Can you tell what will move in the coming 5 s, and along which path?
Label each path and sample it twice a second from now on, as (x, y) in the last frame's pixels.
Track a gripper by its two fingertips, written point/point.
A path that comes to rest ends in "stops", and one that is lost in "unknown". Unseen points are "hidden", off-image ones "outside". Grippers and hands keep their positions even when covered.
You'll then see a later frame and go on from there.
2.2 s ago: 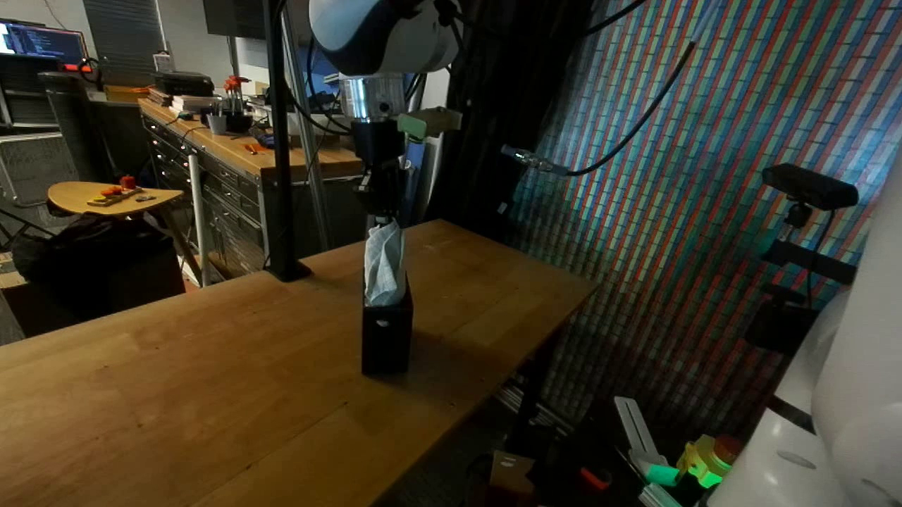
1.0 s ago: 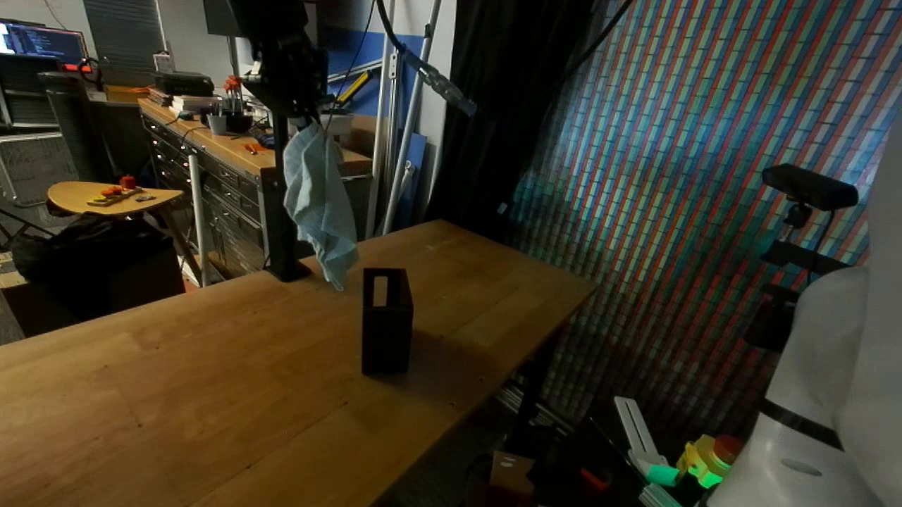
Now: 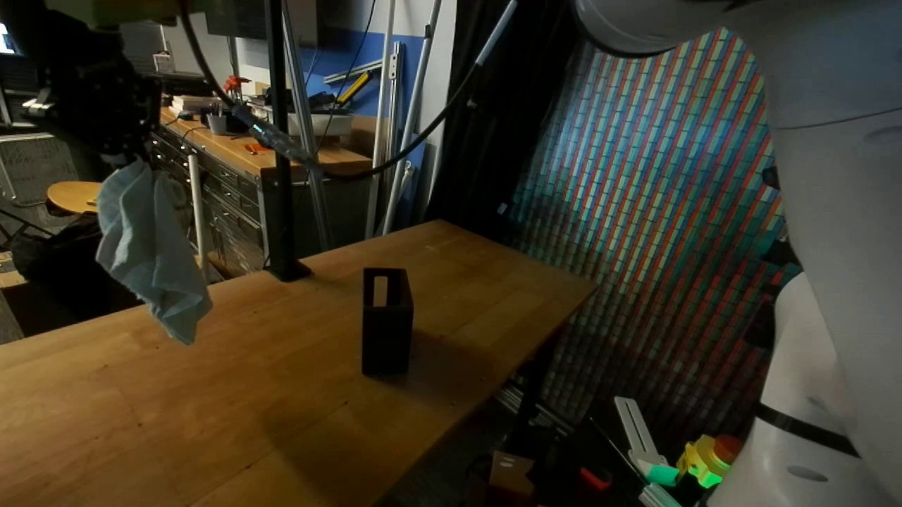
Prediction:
light grey towel: (151, 248) (109, 312) (90, 341) (60, 354) (33, 371) (31, 406) (76, 430) (87, 439) (110, 437) (127, 435) (142, 433)
gripper: (150, 175)/(142, 179) (120, 240)/(111, 244) (82, 267)/(74, 272) (10, 270)/(1, 276) outside (14, 327)/(4, 331) (69, 377)/(62, 381) (77, 388)/(70, 391) (121, 385)/(115, 388) (164, 379)/(158, 382) (205, 376)/(200, 377)

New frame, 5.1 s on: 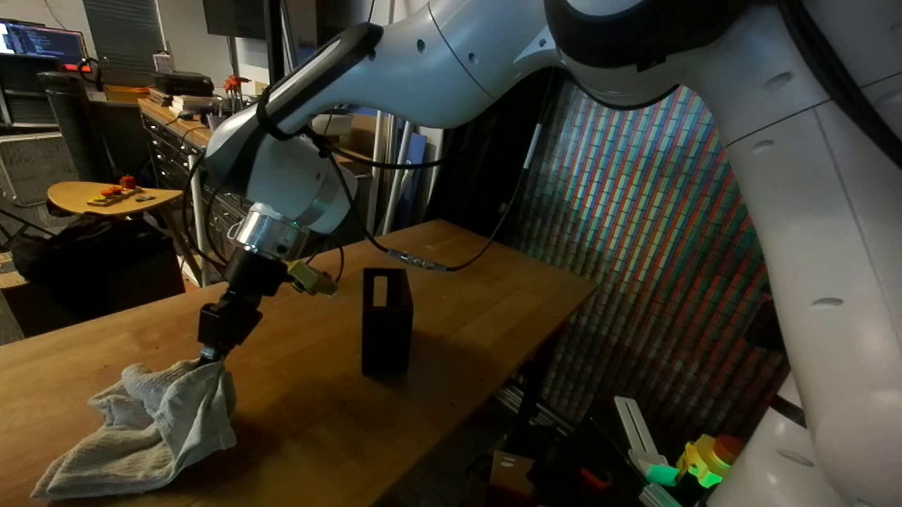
light grey towel: (147, 432) (149, 432) (165, 427) (190, 419) stops
gripper: (210, 374)/(206, 375) (212, 374)/(207, 375) (242, 366)/(237, 366) (266, 367)/(258, 368) (279, 336)/(260, 344) (257, 261)/(239, 277) (218, 274)/(199, 295) (207, 306)/(188, 330) (229, 337)/(212, 361) (237, 343)/(221, 366) (239, 355)/(224, 378)

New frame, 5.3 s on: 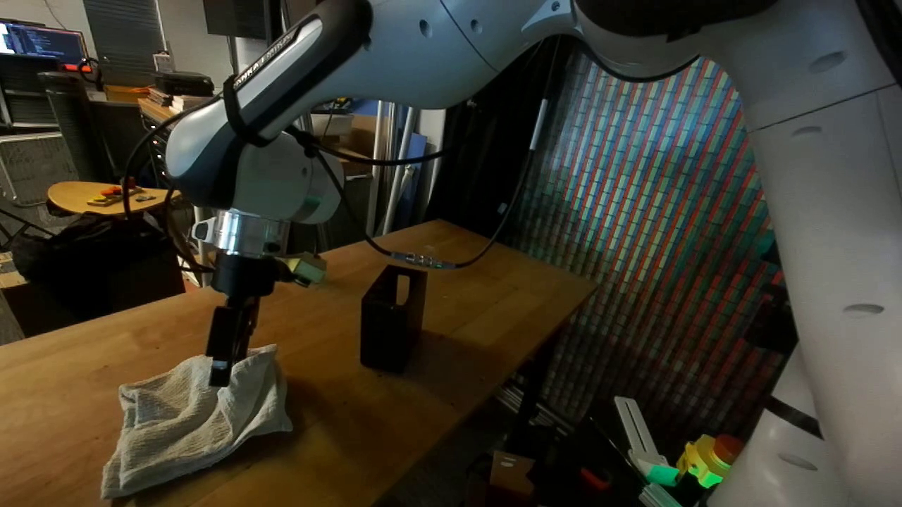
gripper: (238, 362)/(222, 385) (237, 369)/(219, 392) (231, 371)/(213, 396) (232, 379)/(211, 405) (242, 380)/(220, 406) (255, 374)/(232, 399) (263, 377)/(239, 400) (272, 395)/(245, 420) (276, 413)/(247, 441) (272, 410)/(244, 440) (278, 398)/(252, 427)

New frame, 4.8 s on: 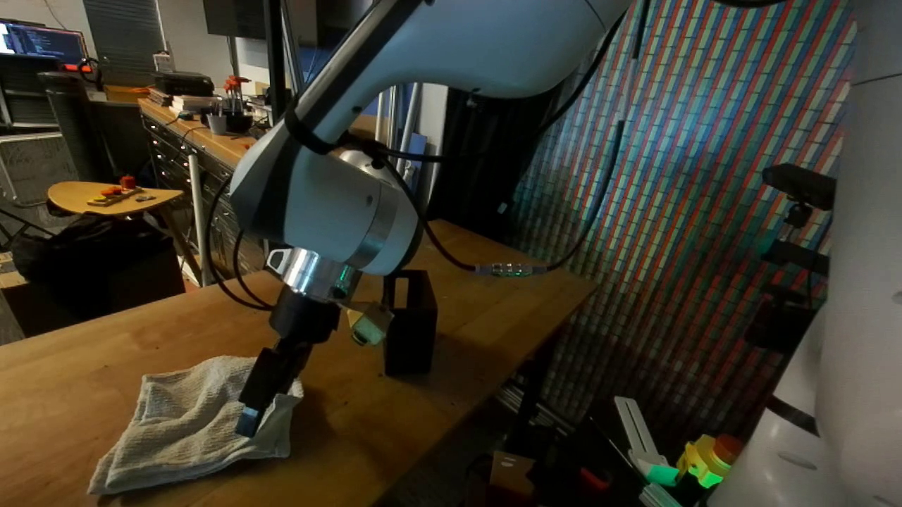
gripper: (275, 404)/(247, 434) (282, 393)/(258, 422) (278, 390)/(256, 420) (266, 379)/(245, 407) (252, 375)/(234, 403) (230, 376)/(222, 392) (205, 379)/(205, 380) (207, 351)/(207, 351) (209, 353)/(209, 353) (229, 359)/(229, 359) (218, 391)/(217, 391)

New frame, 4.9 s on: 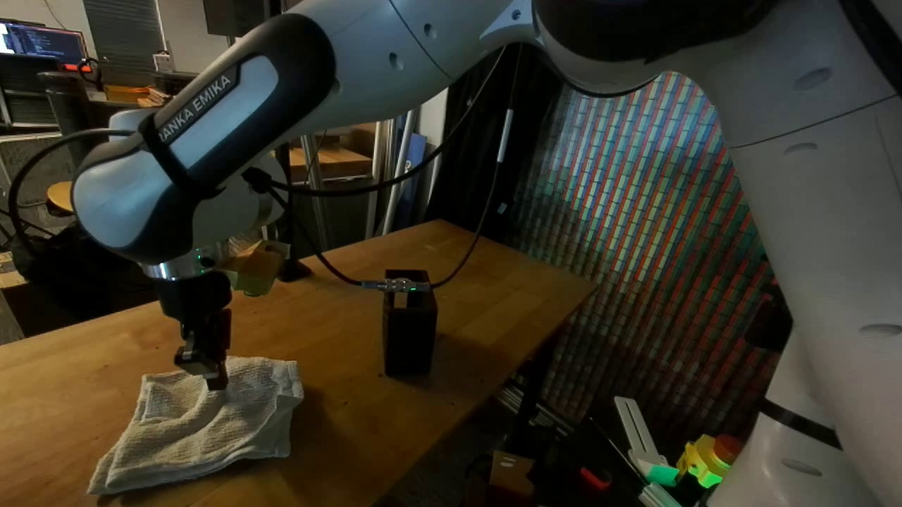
light grey towel: (200, 421) (199, 422) (210, 420) (249, 408) (287, 395) (299, 392) (299, 392) (299, 392) (301, 392) (289, 389) (242, 390)
gripper: (221, 385)/(220, 386) (206, 415)/(206, 416) (216, 412)/(215, 412) (253, 400)/(253, 401) (299, 387)/(299, 387) (280, 370)/(280, 370) (259, 360)/(260, 360) (286, 367)/(286, 367) (296, 368)/(296, 369) (283, 368)/(284, 368) (228, 376)/(228, 376)

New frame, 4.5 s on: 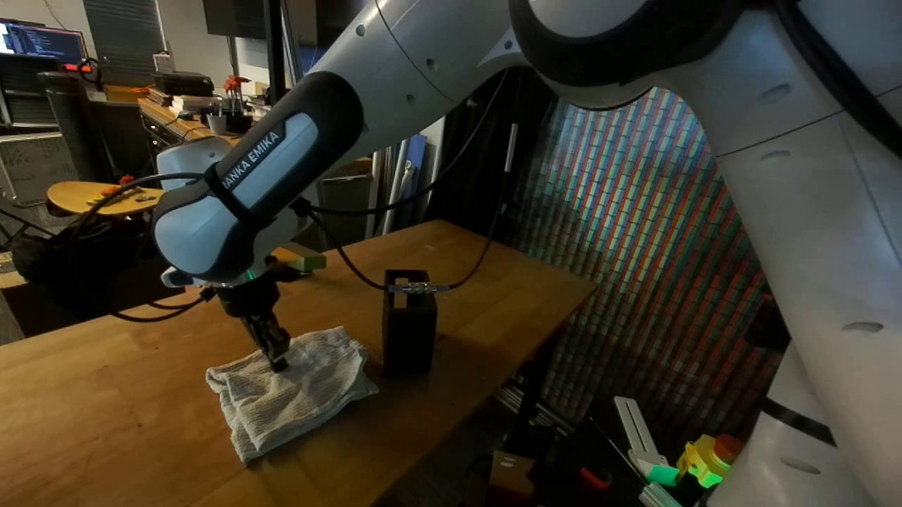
light grey towel: (287, 389) (242, 390) (233, 393) (233, 393) (251, 391) (264, 390) (269, 390) (269, 390) (268, 394) (264, 401) (255, 406)
gripper: (281, 368)/(281, 368) (224, 376)/(224, 376) (175, 379)/(175, 380) (172, 382)/(172, 383) (193, 392)/(193, 392) (220, 390)/(220, 390) (224, 372)/(224, 372) (259, 374)/(259, 375) (277, 396)/(277, 396) (268, 404)/(268, 404) (232, 404)/(232, 405)

